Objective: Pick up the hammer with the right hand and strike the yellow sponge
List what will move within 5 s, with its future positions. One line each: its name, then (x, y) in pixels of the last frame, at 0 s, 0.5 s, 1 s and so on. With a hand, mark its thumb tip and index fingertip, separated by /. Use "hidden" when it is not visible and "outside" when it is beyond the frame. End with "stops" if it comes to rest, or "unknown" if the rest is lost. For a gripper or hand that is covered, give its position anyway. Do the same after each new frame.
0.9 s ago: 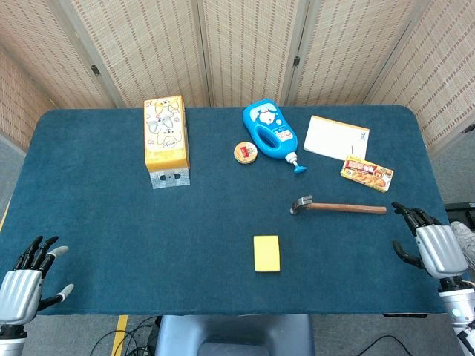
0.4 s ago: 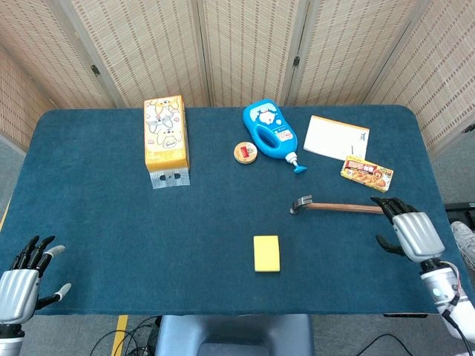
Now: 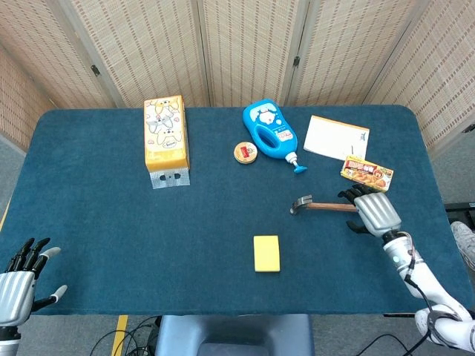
wooden-handled claw hammer: (338, 206) (338, 206) (338, 206) (338, 206) (342, 205) (347, 203) (334, 214) (317, 229) (315, 230) (317, 233) (323, 228)
left robot hand: (66, 286)/(59, 249) (63, 287)/(56, 250) (59, 289)/(52, 251) (57, 291)/(50, 252) (56, 291)/(49, 253) (55, 292)/(48, 253) (55, 293)/(47, 254) stops
right robot hand: (347, 222)/(338, 195) (330, 215)/(322, 193) (324, 212)/(316, 196) (320, 211)/(313, 198) (320, 210)/(314, 199) (320, 210)/(314, 199) (307, 222)/(301, 212) (291, 238)/(284, 229) (289, 240)/(282, 230) (292, 241)/(285, 232) (297, 234)/(290, 225)

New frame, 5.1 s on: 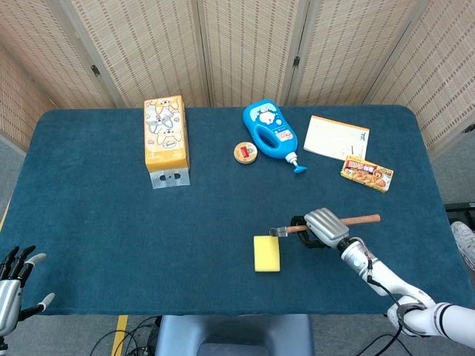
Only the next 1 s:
wooden-handled claw hammer: (324, 225) (319, 203) (312, 211)
right robot hand: (298, 231)/(292, 222) (296, 211)/(289, 200) (317, 211)/(307, 177)

